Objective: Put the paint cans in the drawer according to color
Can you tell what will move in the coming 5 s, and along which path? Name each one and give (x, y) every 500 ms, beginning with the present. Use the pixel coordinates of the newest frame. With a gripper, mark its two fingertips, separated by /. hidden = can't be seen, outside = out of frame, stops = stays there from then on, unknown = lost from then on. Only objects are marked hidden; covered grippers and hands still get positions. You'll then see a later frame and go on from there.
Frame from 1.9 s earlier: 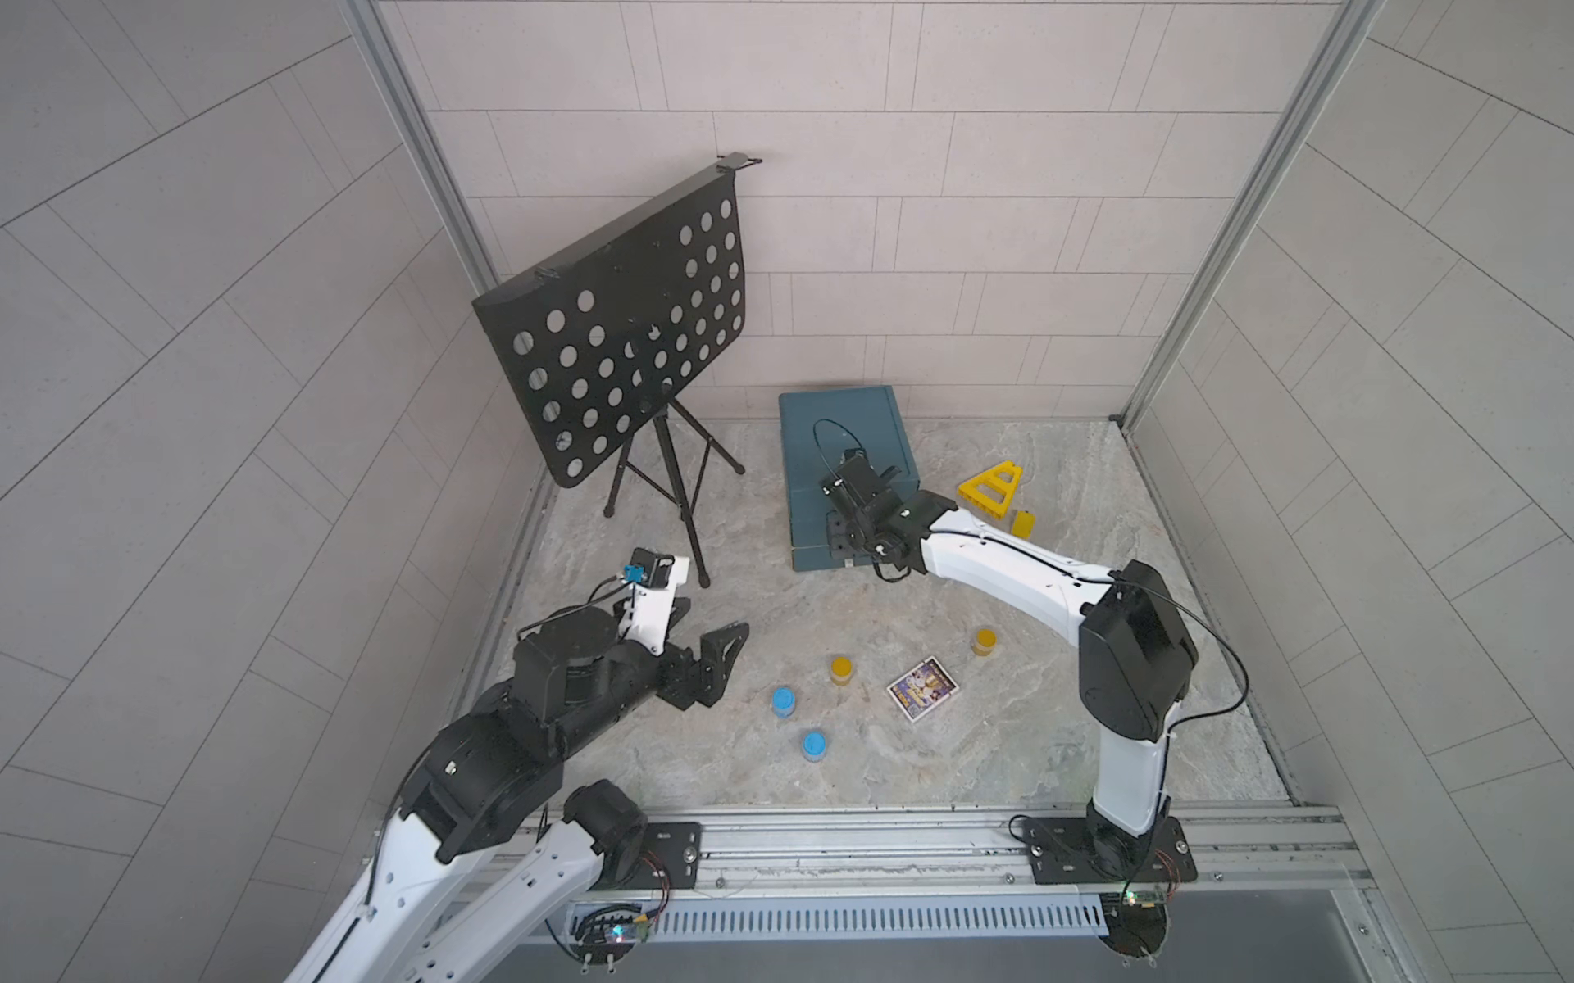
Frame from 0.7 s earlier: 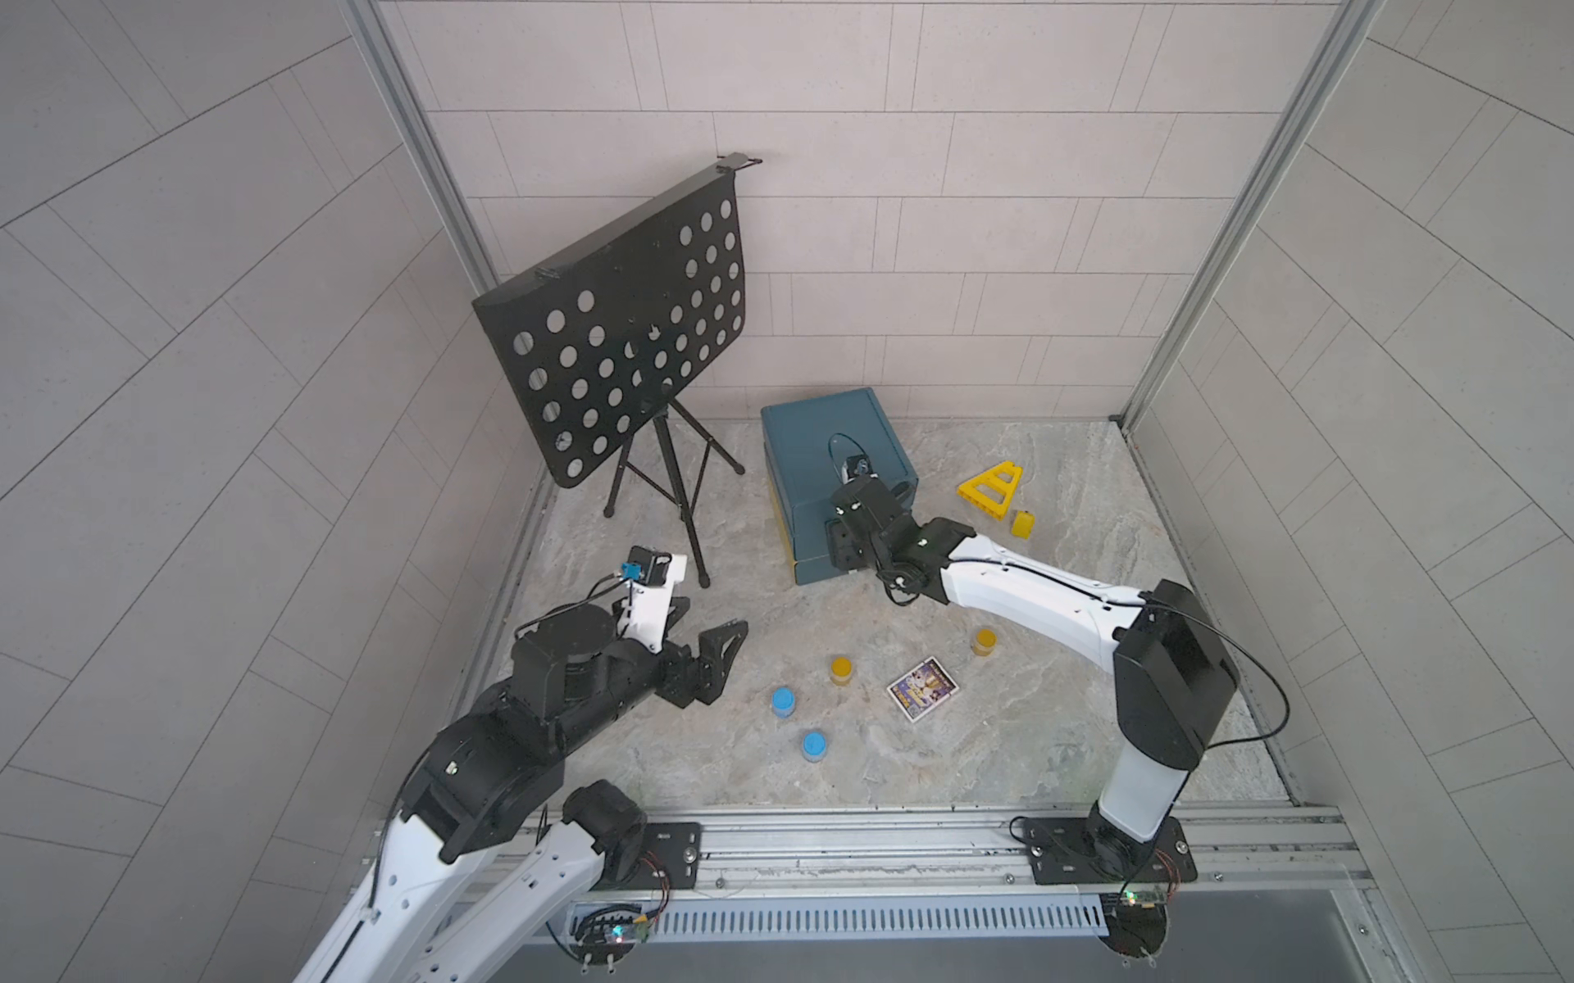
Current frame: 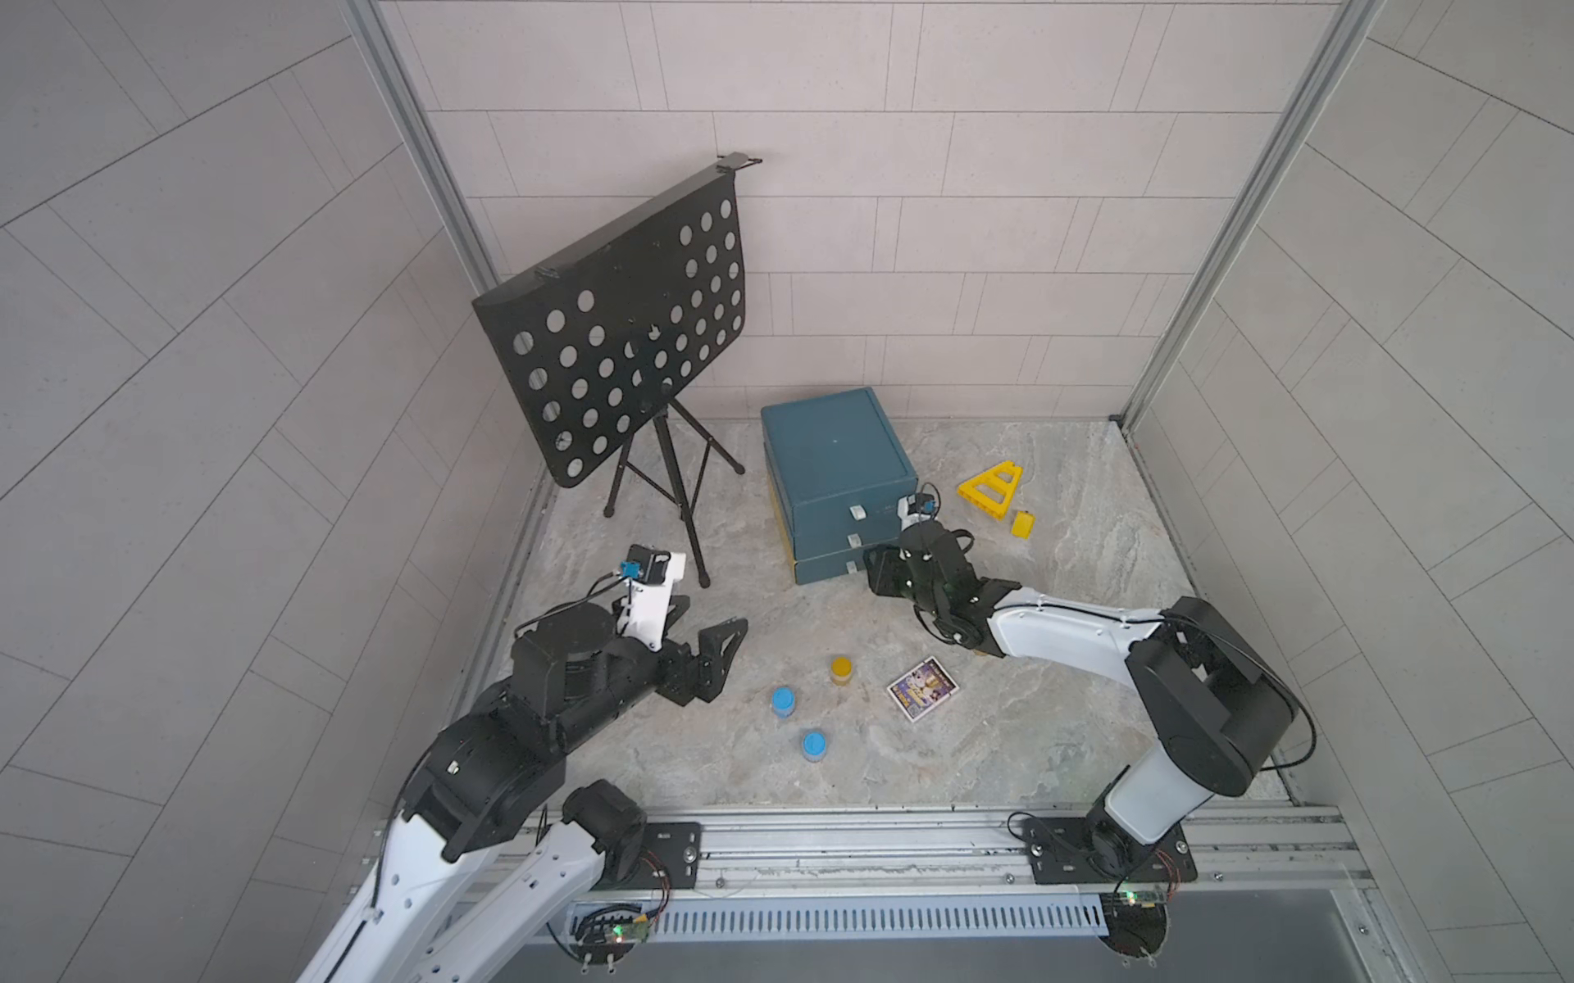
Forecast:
teal drawer: (851, 533) (851, 533) (851, 533) (851, 533) (858, 542) (867, 557) stops
right gripper: (866, 553)/(883, 548) (855, 539)/(869, 536) (853, 534)/(864, 531) (852, 538)/(860, 536) (864, 561)/(871, 557) (878, 586)/(885, 581) (884, 599)/(893, 594) (944, 590)/(962, 585) (987, 611)/(1015, 611) (968, 639)/(999, 639) (967, 634)/(994, 634)

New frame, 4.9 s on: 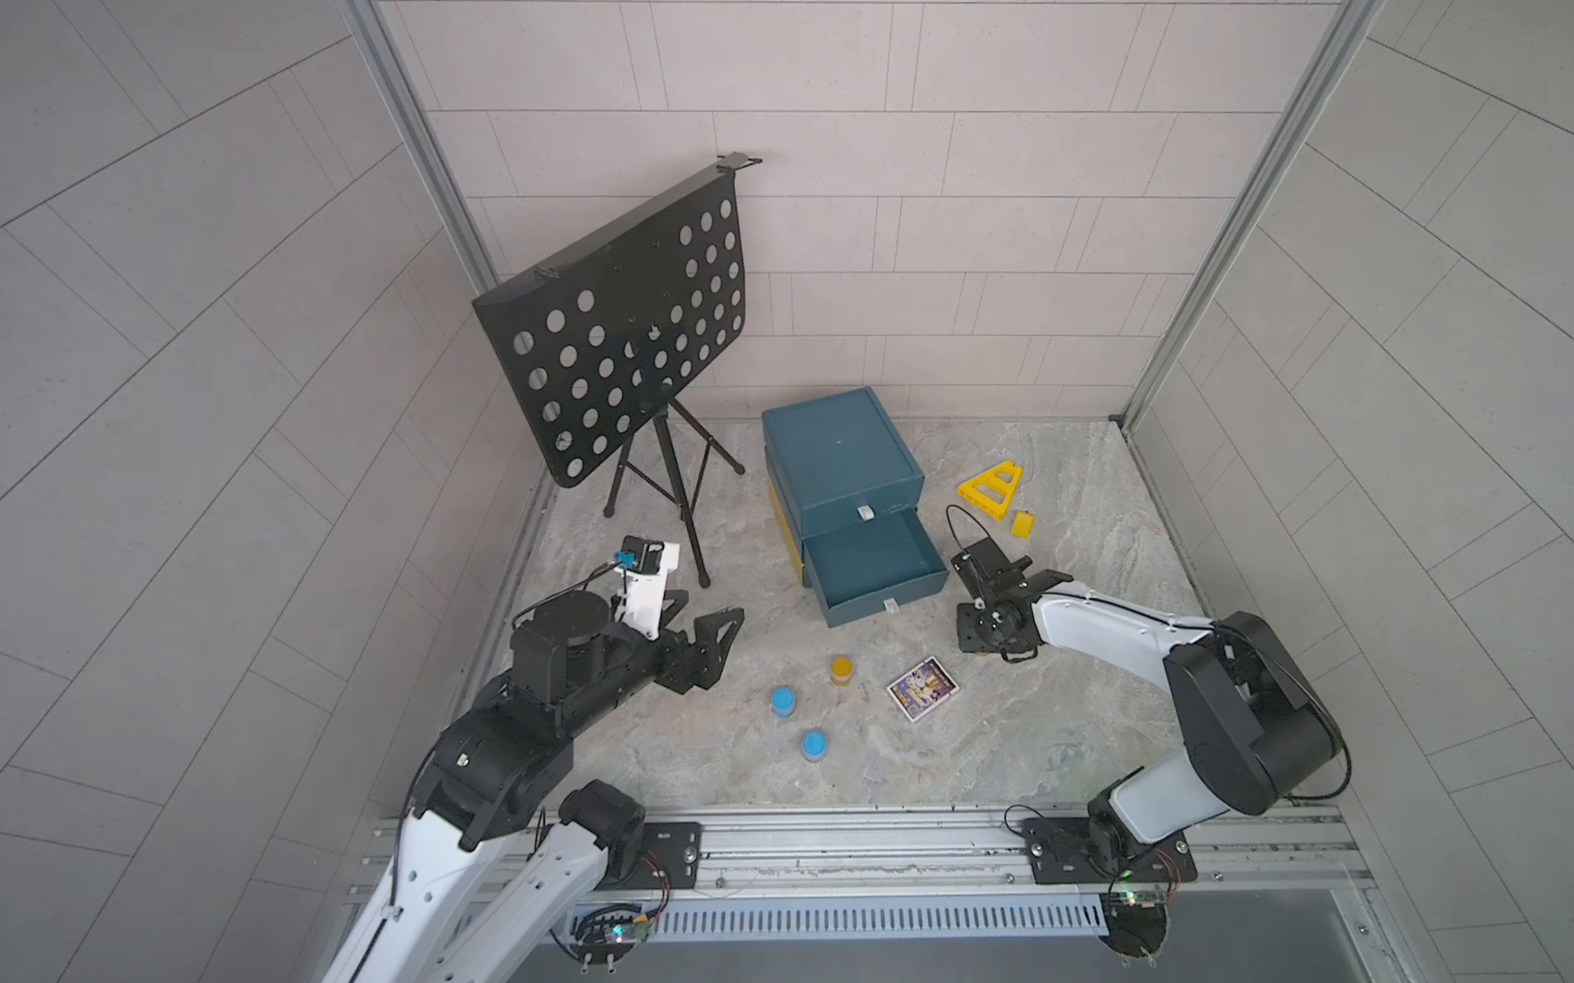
right gripper: (967, 639)/(994, 639) (971, 614)/(996, 614) (910, 572)/(935, 570) (881, 571)/(906, 568) (876, 569)/(907, 566) (874, 635)/(898, 614) (832, 679)/(850, 650) (823, 683)/(839, 657) (824, 681)/(839, 659) (819, 678)/(834, 656) (853, 587)/(873, 573)

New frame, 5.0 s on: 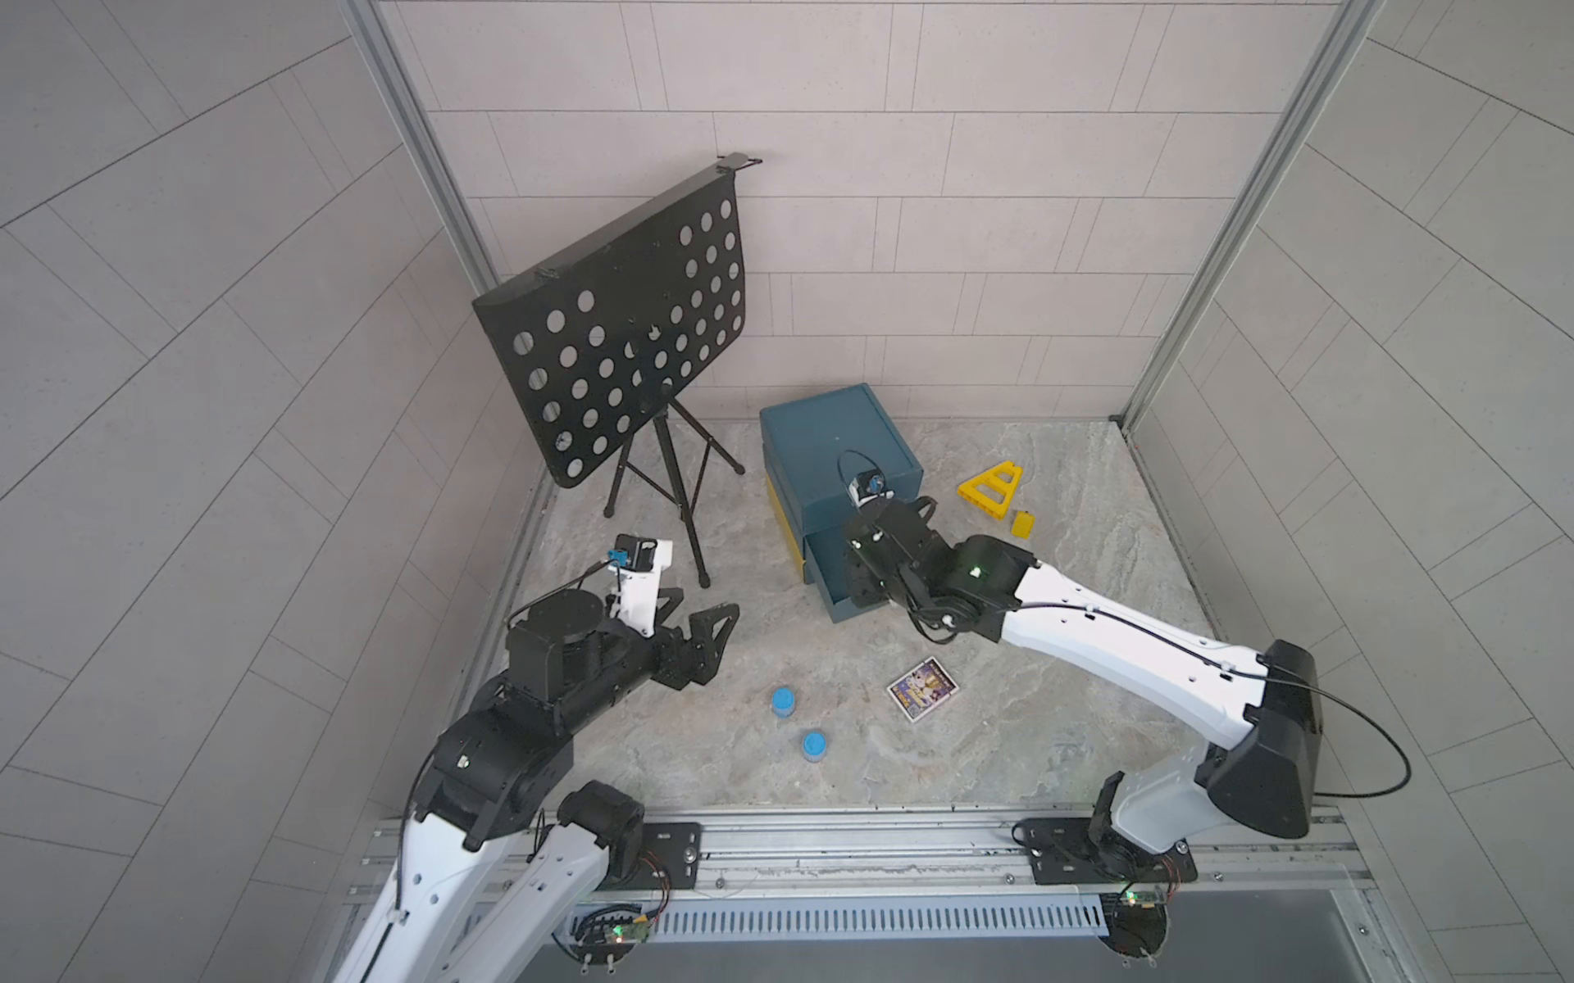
teal drawer: (873, 560) (873, 560) (873, 560) (873, 560) (872, 557) (863, 544) (853, 530) stops
left gripper: (681, 590)/(738, 607) (681, 590)/(738, 607) (680, 588)/(736, 606) (679, 587)/(735, 604) (679, 587)/(735, 602) (677, 586)/(734, 601) (673, 585)/(731, 598) (669, 585)/(730, 593) (693, 590)/(745, 607) (710, 594)/(758, 614) (713, 593)/(760, 613)
right gripper: (853, 587)/(873, 573) (831, 585)/(853, 573) (856, 584)/(881, 571) (888, 603)/(910, 592) (889, 632)/(900, 626) (857, 599)/(867, 594) (837, 570)/(847, 565) (826, 555)/(836, 550) (864, 551)/(880, 544) (865, 565)/(881, 557) (852, 562)/(867, 555)

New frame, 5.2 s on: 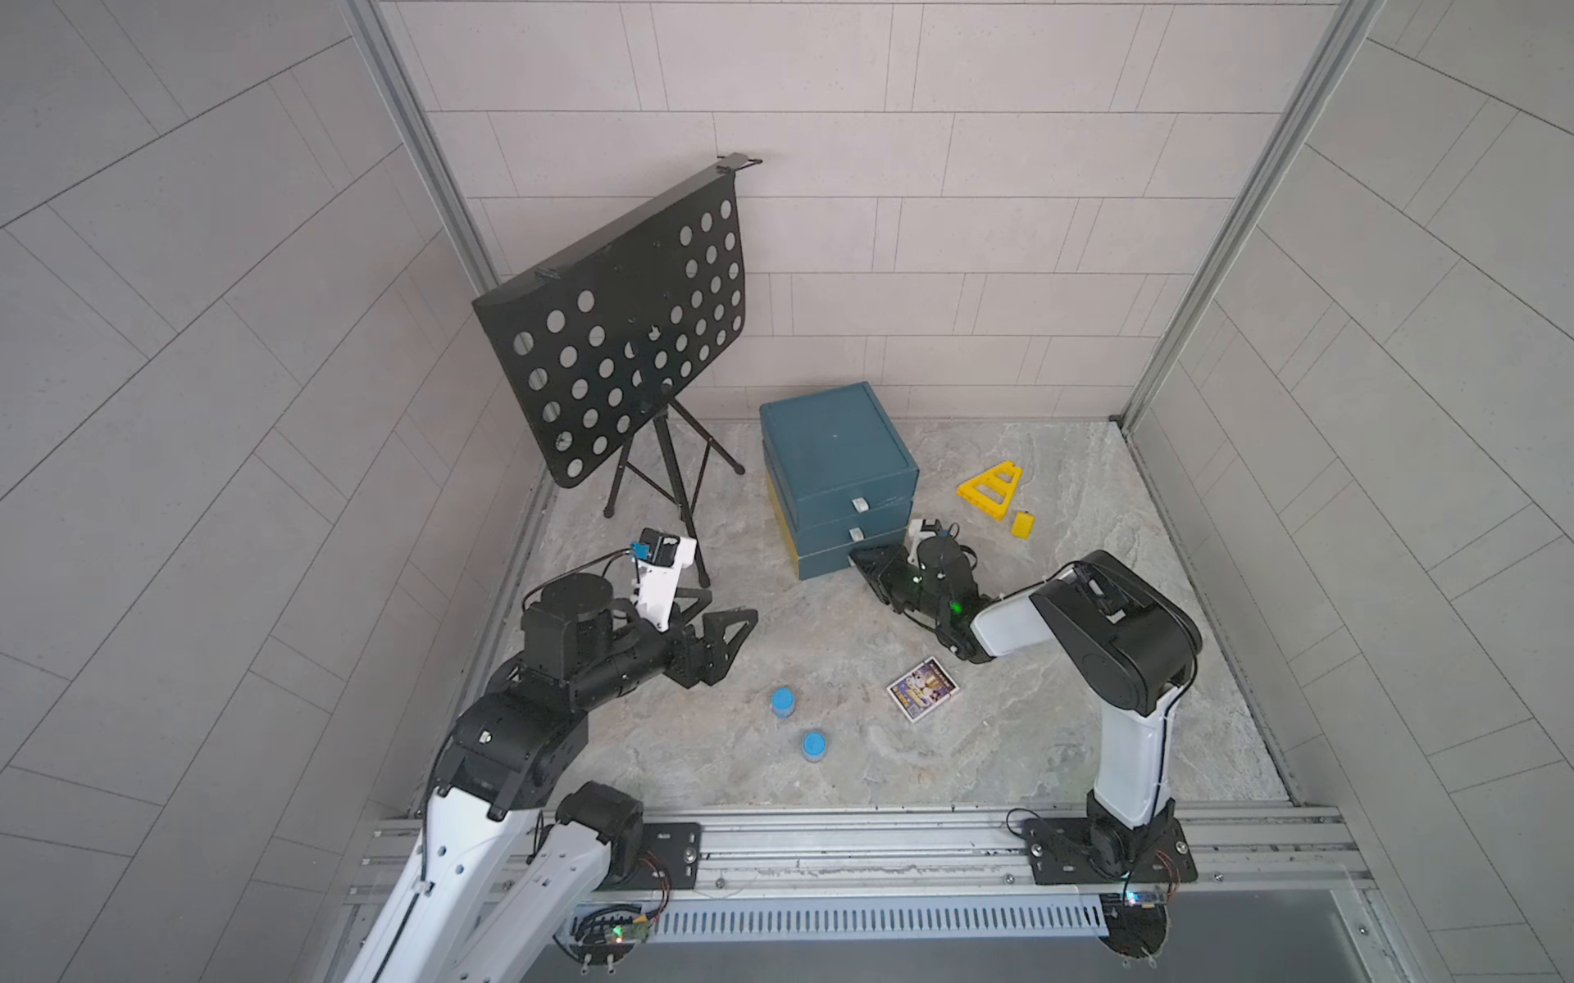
teal drawer: (849, 553) (849, 553) (860, 562) (873, 581) stops
left gripper: (711, 592)/(758, 612) (708, 592)/(755, 612) (706, 592)/(753, 610) (706, 592)/(753, 609) (706, 592)/(753, 609) (692, 588)/(743, 603) (666, 590)/(722, 600) stops
right gripper: (849, 555)/(863, 548) (851, 563)/(858, 558) (869, 588)/(877, 583) (891, 614)/(899, 609) (900, 626)/(909, 619) (877, 656)/(898, 642) (807, 755)/(820, 726) (798, 759)/(807, 731) (801, 751)/(811, 729) (811, 726)/(822, 703) (840, 675)/(855, 656)

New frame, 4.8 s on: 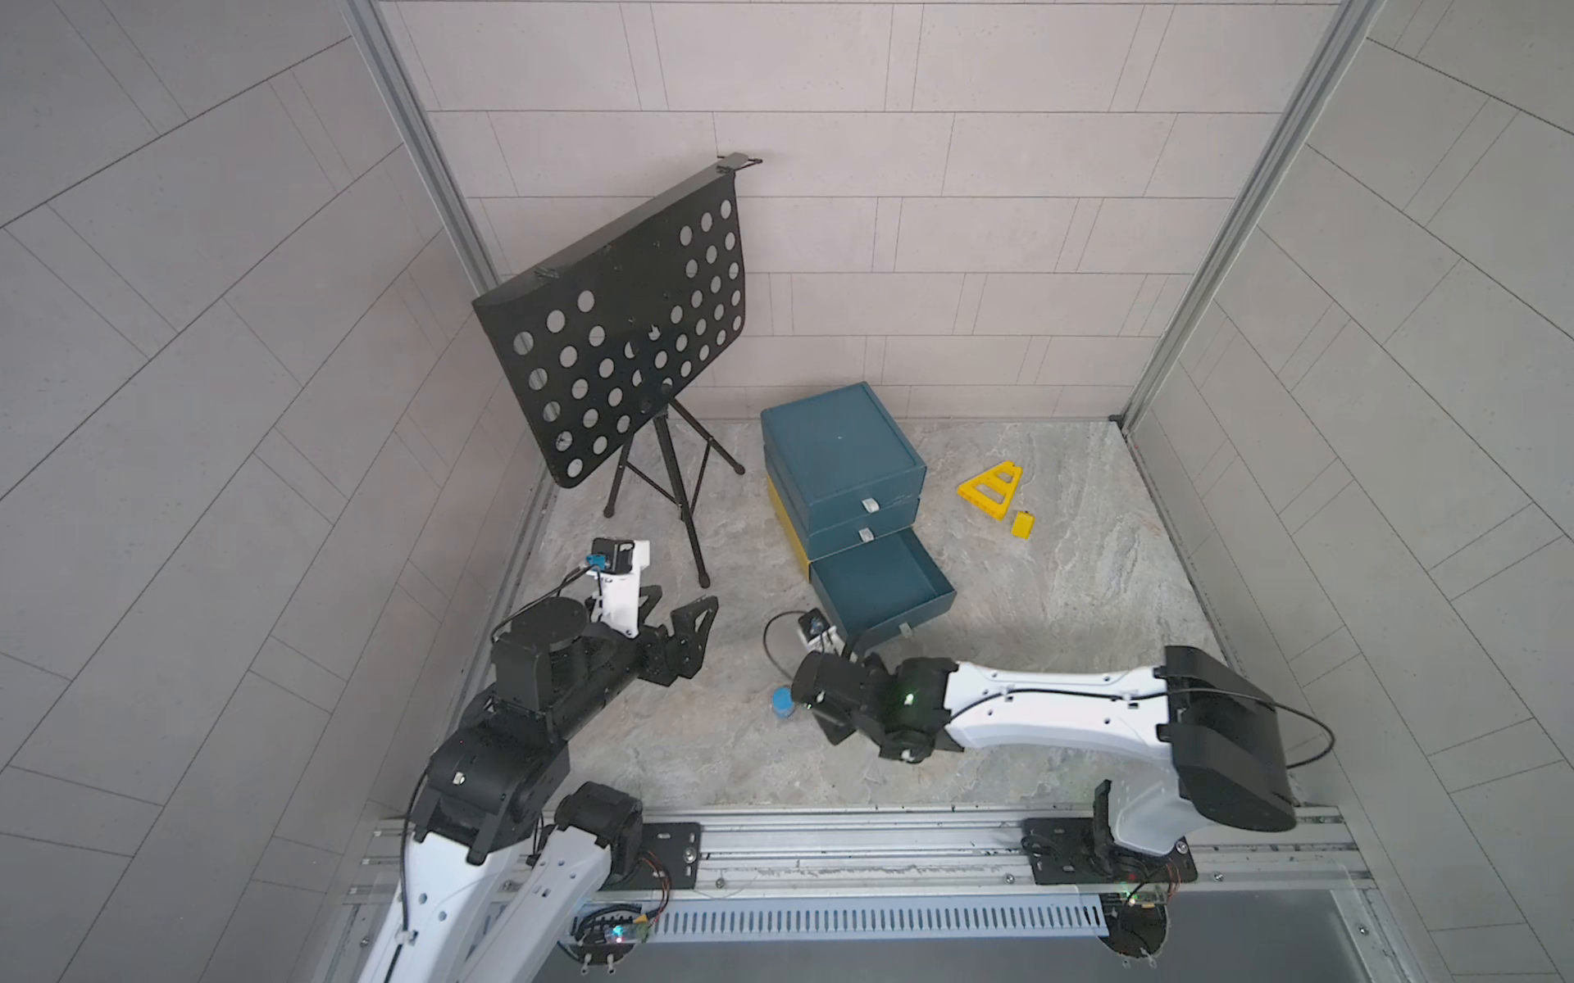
blue paint can: (782, 700) (782, 700) (782, 700) (782, 700) (782, 700) (782, 700) hidden hidden hidden hidden (868, 612)
right gripper: (817, 710)/(829, 688) (875, 621)/(895, 609) (889, 595)/(914, 585) (886, 594)/(913, 583) (860, 631)/(884, 613) (786, 724)/(805, 694) (771, 717)/(791, 693) (798, 686)/(816, 666) (842, 637)/(860, 622) (855, 617)/(878, 605) (863, 621)/(890, 607)

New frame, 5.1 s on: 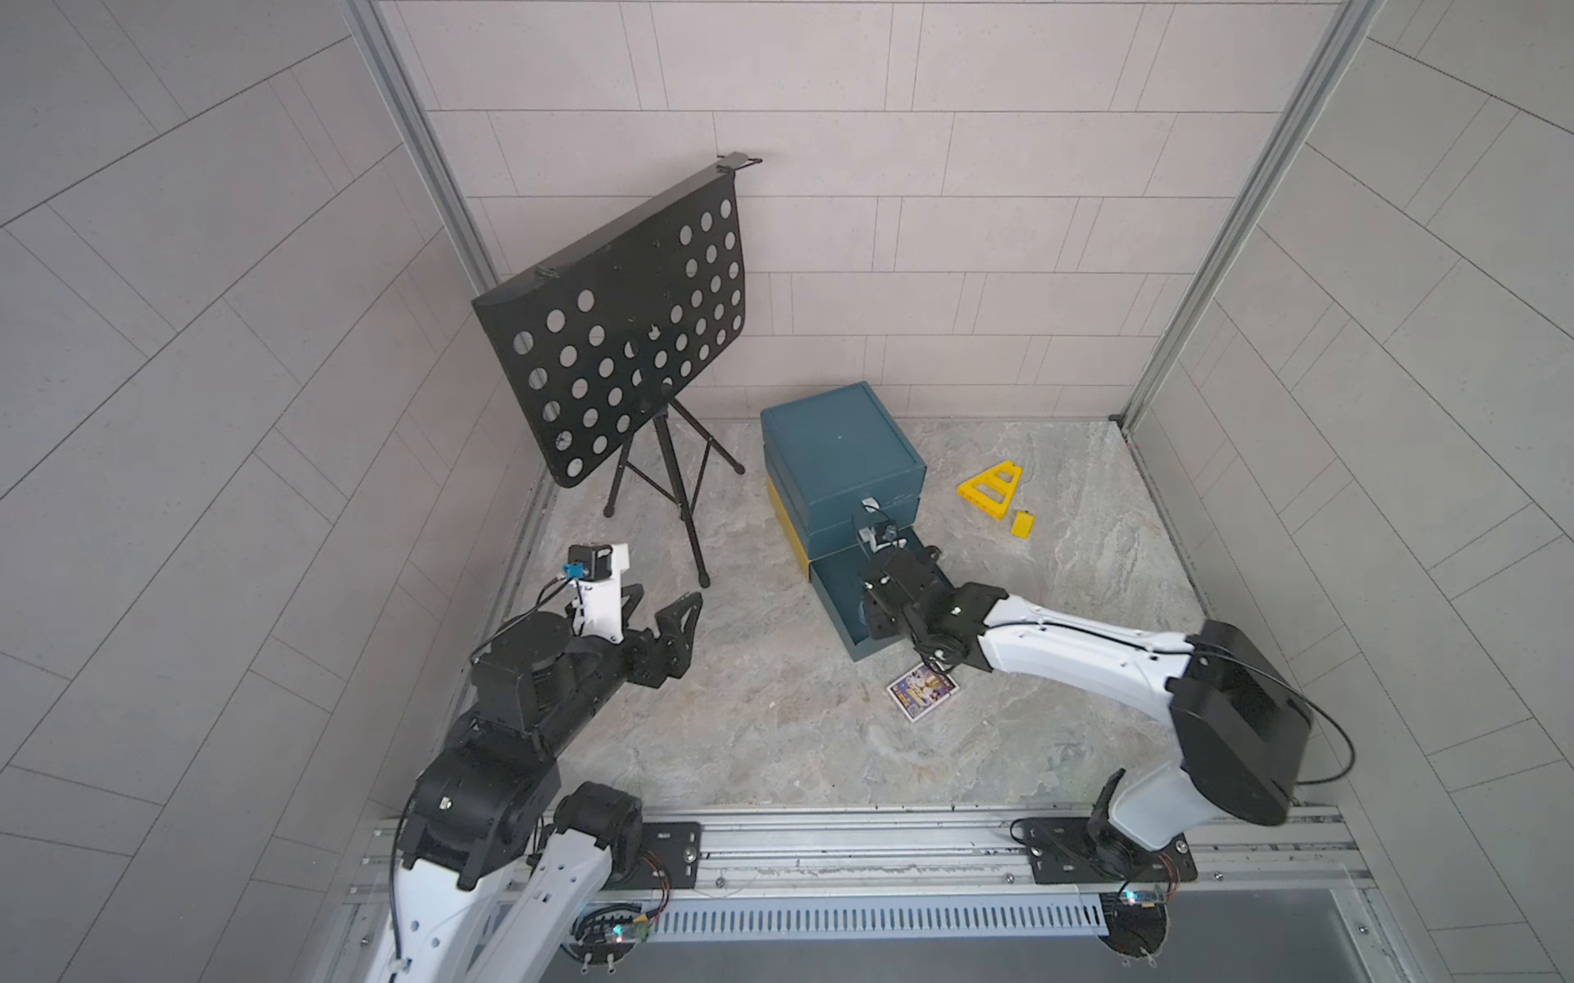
teal drawer: (883, 595) (883, 595) (875, 584) (866, 572) (857, 558) stops
left gripper: (639, 587)/(698, 595) (639, 587)/(698, 595) (639, 587)/(698, 595) (639, 586)/(698, 594) (639, 585)/(698, 593) (641, 585)/(701, 591) (643, 579)/(706, 575) (650, 577)/(713, 571) (644, 577)/(708, 574) (628, 576)/(696, 572) (612, 575)/(681, 568)
right gripper: (866, 622)/(893, 607) (917, 678)/(930, 671) (887, 652)/(897, 644) (869, 619)/(879, 613) (854, 584)/(864, 581) (851, 569)/(861, 566) (908, 540)/(931, 548) (1003, 543)/(1052, 553) (1038, 558)/(1101, 565) (1031, 559)/(1100, 565) (1026, 555)/(1099, 563)

